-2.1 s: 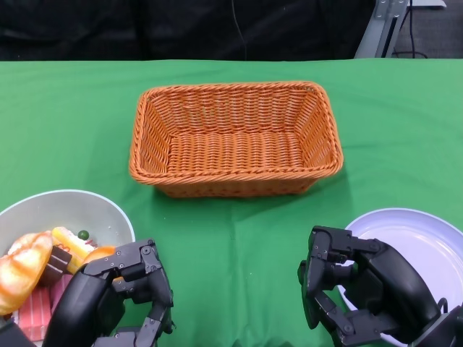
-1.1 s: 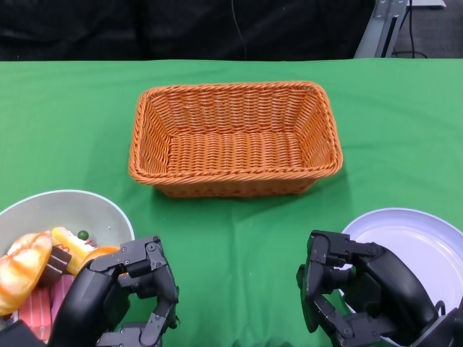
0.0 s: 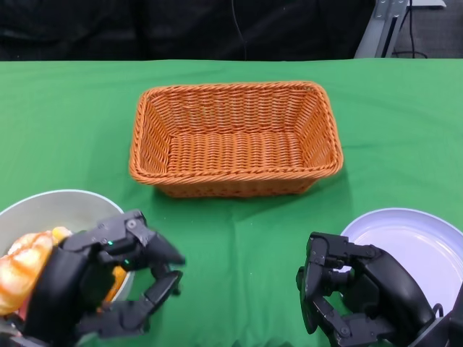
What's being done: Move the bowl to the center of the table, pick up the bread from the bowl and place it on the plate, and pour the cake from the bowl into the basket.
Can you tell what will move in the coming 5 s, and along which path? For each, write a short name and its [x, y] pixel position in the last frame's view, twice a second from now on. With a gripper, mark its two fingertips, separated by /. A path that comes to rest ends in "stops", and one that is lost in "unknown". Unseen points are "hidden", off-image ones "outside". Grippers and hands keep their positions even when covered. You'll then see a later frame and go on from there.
grey bowl: [51, 270] [51, 270] [51, 270] [51, 270] [51, 270] [51, 270] [70, 268] [86, 269] [101, 270] [115, 270] [128, 271]
striped croissant bread: [16, 272] [16, 272] [16, 272] [16, 272] [16, 272] [16, 272] [33, 271] [50, 271] [66, 271] [82, 272] [96, 270]
left robot gripper: [180, 273]/[184, 262] [124, 246]/[127, 163] [22, 197]/[15, 142] outside outside outside [12, 254]/[4, 213] [25, 256]/[17, 214] [42, 258]/[34, 215] [58, 260]/[50, 215] [74, 255]/[65, 212]

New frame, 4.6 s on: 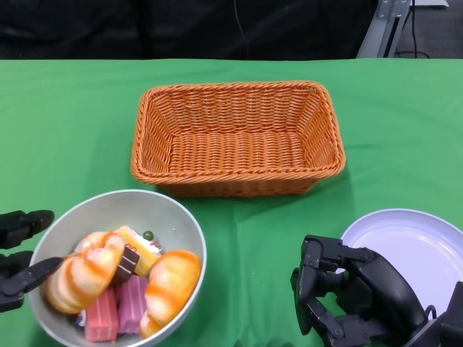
grey bowl: [118, 270] [131, 271] [144, 271] [158, 273] [171, 274] [183, 275] [196, 276] [198, 277] stops
striped croissant bread: [85, 272] [98, 270] [111, 268] [125, 268] [138, 268] [150, 267] [164, 267] [167, 266] stops
left robot gripper: [61, 260]/[54, 215] [77, 254]/[68, 211] [92, 248]/[83, 208] [105, 245]/[97, 206] [118, 244]/[111, 204] [130, 240]/[122, 200] [144, 236]/[137, 196] [143, 231]/[135, 191] [137, 229]/[130, 189] [110, 238]/[105, 195] [83, 247]/[80, 201]

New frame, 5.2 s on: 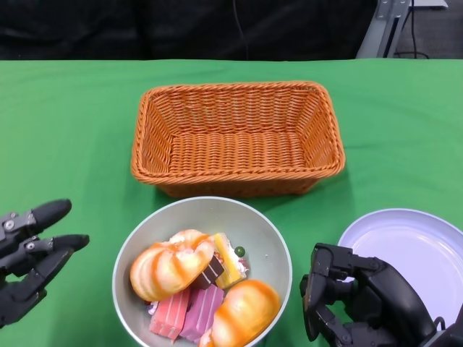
left robot gripper: [72, 250]/[70, 204] [73, 256]/[76, 225] [75, 261]/[82, 246] [78, 263]/[87, 254] [72, 266]/[87, 259] [74, 264]/[85, 257] [81, 265]/[89, 258] [88, 265]/[92, 259] [92, 265]/[91, 270] [96, 266]/[95, 273] [93, 271]/[96, 270]
right robot gripper: [307, 300]/[312, 340] [307, 305]/[303, 321] [307, 310]/[295, 303] [303, 324]/[271, 276] [293, 333]/[247, 247] [247, 300]/[212, 218] [219, 291]/[186, 214] [191, 287]/[161, 215] [188, 298]/[153, 233] [184, 307]/[145, 247] [186, 288]/[149, 231]

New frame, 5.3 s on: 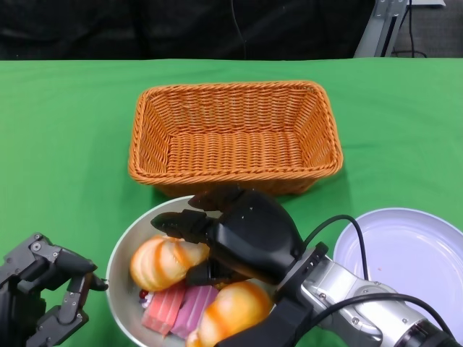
striped croissant bread: [170, 260] [167, 260] [164, 261] [161, 257] [152, 237] [140, 210] [165, 193] [208, 174] [287, 164] [371, 165] [412, 191]
left robot gripper: [92, 273]/[96, 268] [87, 266]/[95, 260] [89, 256]/[94, 250] [95, 244]/[97, 240] [96, 240]/[97, 238] [93, 239]/[94, 240] [87, 240]/[89, 239] [81, 241]/[83, 240] [78, 244]/[79, 241] [75, 245]/[77, 242] [70, 247]/[72, 242]
right robot gripper: [187, 277]/[151, 222] [189, 278]/[158, 236] [184, 277]/[154, 244] [179, 270]/[151, 241] [171, 248]/[146, 218] [161, 218]/[139, 189] [190, 205]/[169, 170] [235, 192]/[218, 153] [316, 189]/[302, 147] [403, 194]/[388, 151] [440, 220]/[427, 179]

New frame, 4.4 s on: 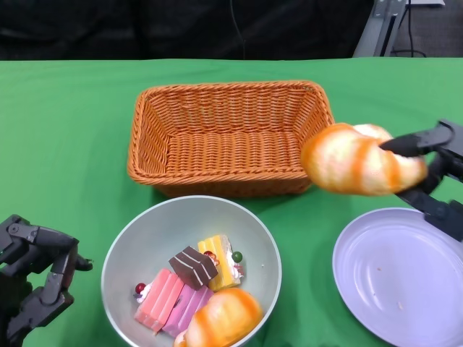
striped croissant bread: [363, 160] [404, 185] [432, 210] [413, 224] [402, 234] [392, 250] [390, 265] [390, 274] [391, 277] [392, 279] [391, 256]
left robot gripper: [76, 245]/[78, 242] [71, 246]/[73, 242] [67, 247]/[69, 242] [67, 248]/[70, 242] [65, 250]/[69, 245] [62, 249]/[65, 244] [55, 252]/[59, 246] [50, 255]/[56, 249] [49, 259]/[57, 252] [48, 262]/[58, 255] [45, 263]/[56, 255]
right robot gripper: [395, 189]/[380, 146] [433, 215]/[419, 173] [457, 239]/[446, 199] [435, 253]/[427, 212] [423, 262]/[415, 222] [415, 276]/[404, 237] [411, 287]/[398, 250] [410, 294]/[394, 258] [412, 295]/[393, 261] [414, 296]/[392, 264] [413, 278]/[390, 246]

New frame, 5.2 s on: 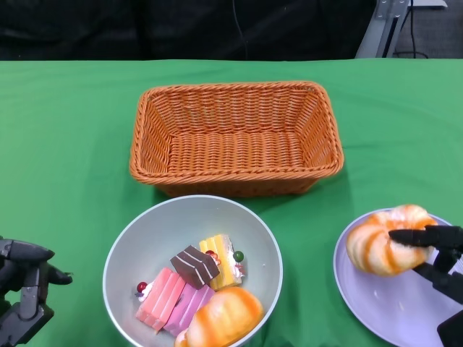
striped croissant bread: [391, 241] [388, 245] [384, 246] [380, 247] [375, 242] [381, 243] [388, 249] stops
lavender plate: [414, 279] [414, 279] [399, 271] [394, 267] stops
left robot gripper: [43, 262]/[54, 254] [43, 262]/[52, 254] [43, 265]/[52, 257] [43, 267]/[52, 258] [44, 267]/[53, 259] [45, 266]/[54, 258] [48, 265]/[56, 257] [56, 264]/[63, 257] [72, 270]/[79, 263] [72, 272]/[80, 265] [73, 273]/[77, 267]
right robot gripper: [411, 265]/[389, 234] [407, 266]/[386, 237] [408, 270]/[384, 244] [402, 280]/[380, 247] [391, 285]/[378, 237] [384, 282]/[379, 219] [373, 281]/[368, 204] [348, 289]/[331, 202] [313, 323]/[271, 236] [280, 343]/[237, 259] [242, 342]/[203, 258]

